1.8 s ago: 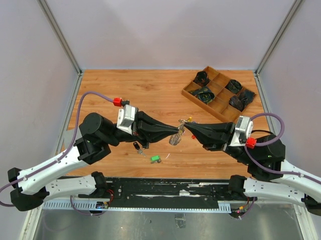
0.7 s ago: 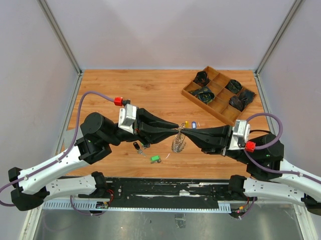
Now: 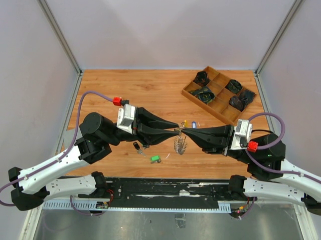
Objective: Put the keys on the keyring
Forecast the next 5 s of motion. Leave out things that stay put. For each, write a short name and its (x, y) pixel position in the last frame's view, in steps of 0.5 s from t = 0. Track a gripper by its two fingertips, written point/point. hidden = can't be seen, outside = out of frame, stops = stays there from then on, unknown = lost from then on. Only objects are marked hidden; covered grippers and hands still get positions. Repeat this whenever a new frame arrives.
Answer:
key with yellow tag: (183, 126) (182, 128) (183, 128) (184, 129) (184, 131) (182, 129) (181, 133) (180, 137) (180, 138) stops
robot's left gripper: (178, 127)/(179, 133) (179, 127)/(179, 132) (179, 130)/(179, 130) (181, 131)/(181, 131) (183, 131)/(183, 131) (181, 129)/(181, 129) (180, 132)/(180, 132) (180, 135)/(180, 135) (179, 137)/(179, 137) stops
robot's right gripper: (181, 129)/(181, 128) (180, 130)/(180, 130) (180, 131)/(180, 131) (181, 133)/(182, 131) (187, 133)/(189, 128) (194, 136)/(196, 128) (187, 139)/(189, 131) (184, 140)/(186, 132) (184, 141)/(186, 133) (183, 142)/(184, 136) (182, 142)/(182, 138)

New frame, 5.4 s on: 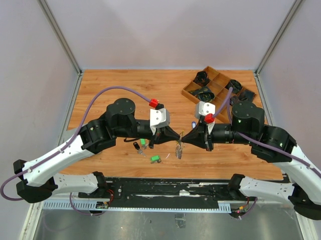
large metal keyring with clips: (180, 145) (180, 145) (181, 144) (179, 145) (179, 147) (179, 144) (180, 142) (179, 140) (176, 140) (175, 140) (174, 137)
key with yellow tag: (179, 140) (178, 140) (177, 140) (178, 140) (178, 141) (178, 138) (177, 134) (177, 132) (175, 134) (175, 134) (173, 132)
robot's left gripper: (180, 138)/(180, 138) (179, 137)/(179, 137) (179, 137)/(179, 137) (179, 139)/(179, 139) (179, 139)/(179, 139) (173, 130)/(174, 136) (173, 125)/(174, 135) (173, 123)/(174, 133) (177, 127)/(177, 132) (178, 130)/(178, 130) (175, 126)/(175, 126)
robot's right gripper: (181, 139)/(181, 139) (181, 139)/(181, 138) (186, 141)/(187, 133) (181, 141)/(182, 133) (181, 140)/(181, 139) (181, 136)/(181, 136) (178, 128)/(178, 128) (181, 127)/(181, 126) (178, 129)/(178, 129) (178, 129)/(178, 129) (187, 134)/(189, 123)

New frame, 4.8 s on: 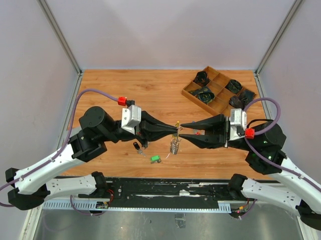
large metal keyring with clips: (175, 140) (172, 132) (170, 135) (170, 135) (170, 135) (171, 134) (170, 135) (169, 135) (169, 134) (170, 123) (176, 132)
key with blue tag: (194, 127) (194, 127) (194, 127) (194, 127) (194, 127) (194, 127) (194, 126) (194, 126) (198, 118) (203, 117) (207, 124)
key with yellow tag: (175, 134) (169, 128) (167, 130) (167, 131) (167, 131) (167, 131) (166, 132) (165, 132) (164, 131) (167, 123) (173, 134)
robot's left gripper: (177, 130)/(177, 130) (173, 121)/(173, 121) (173, 124)/(173, 124) (170, 127)/(170, 127) (170, 127)/(170, 127) (170, 127)/(170, 127) (170, 127)/(170, 127) (170, 127)/(170, 127) (168, 124)/(168, 124) (169, 117)/(169, 117) (181, 124)/(181, 124)
robot's right gripper: (180, 133)/(181, 125) (203, 119)/(210, 108) (202, 121)/(211, 117) (197, 128)/(203, 128) (196, 128)/(200, 128) (195, 128)/(198, 128) (196, 129)/(197, 129) (196, 127)/(196, 127) (200, 113)/(201, 113) (205, 112)/(205, 112) (210, 121)/(210, 121)

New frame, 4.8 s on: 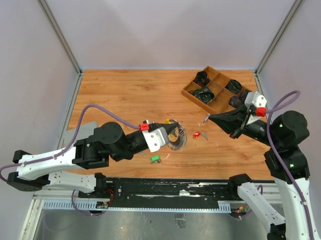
large metal keyring with clips: (176, 136) (176, 126) (181, 127) (181, 129) (182, 130) (183, 131) (183, 131) (182, 131) (183, 130) stops
key with blue tag: (206, 119) (208, 135) (205, 132) (199, 131) (195, 131) (193, 130) (193, 129) (193, 128) (193, 127) stops
robot's left gripper: (179, 124)/(179, 124) (182, 122)/(182, 122) (184, 122)/(184, 122) (187, 124)/(187, 124) stops
robot's right gripper: (209, 115)/(209, 115) (210, 129)/(210, 129) (207, 126)/(207, 126) (201, 125)/(201, 125) (197, 125)/(197, 125) (194, 125)/(194, 125) (192, 124)/(192, 124) (193, 121)/(194, 121) (194, 119)/(194, 119) stops

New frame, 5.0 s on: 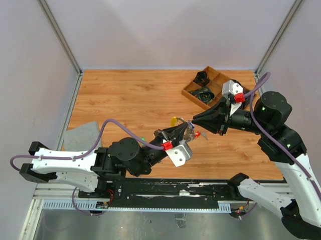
large metal keyring with clips: (185, 130) (180, 132) (176, 140) (175, 142) (176, 143) (178, 145) (180, 146) (183, 148) (185, 151) (189, 146) (189, 148)
key with blue tag: (191, 125) (188, 127) (182, 133) (181, 135) (181, 138) (184, 141) (186, 144) (189, 145) (190, 147) (193, 145) (194, 149)
key with yellow tag: hidden (174, 136) (171, 139) (171, 140) (172, 142) (173, 144) (175, 146) (180, 147) (182, 146) (187, 142) (187, 143)
robot's left gripper: (188, 124)/(188, 124) (183, 124)/(183, 124) (176, 130)/(176, 130) (173, 132)/(173, 132) (179, 138)/(179, 138) (181, 141)/(181, 141) (182, 141)/(182, 141) (178, 132)/(183, 141) (177, 129)/(184, 142) (183, 138)/(185, 145) (186, 140)/(189, 149)
robot's right gripper: (192, 120)/(193, 118) (197, 123)/(198, 117) (194, 126)/(195, 117) (189, 126)/(188, 116) (185, 137)/(182, 127) (184, 139)/(182, 133) (184, 138)/(184, 138) (187, 136)/(187, 136) (188, 141)/(188, 140) (192, 140)/(192, 140) (192, 143)/(192, 142)

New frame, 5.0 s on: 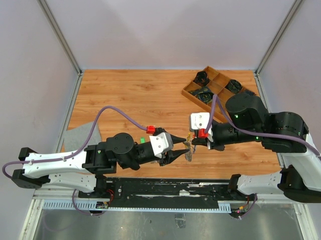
large metal keyring with clips: (189, 149) (189, 163) (177, 160) stops
key with yellow tag: (187, 143) (182, 157) (180, 157) stops
robot's left gripper: (186, 140)/(189, 149) (187, 141)/(189, 147) (183, 136)/(185, 142) (174, 130)/(178, 136) (176, 132)/(180, 138) (178, 134)/(181, 140) stops
robot's right gripper: (192, 143)/(192, 143) (189, 144)/(189, 144) (192, 138)/(192, 138) (198, 138)/(200, 136) (193, 153)/(196, 152) (194, 151)/(199, 151) (195, 148)/(200, 149) (194, 153)/(198, 155) (193, 152)/(197, 154) (193, 152)/(196, 154) (192, 153)/(193, 154)

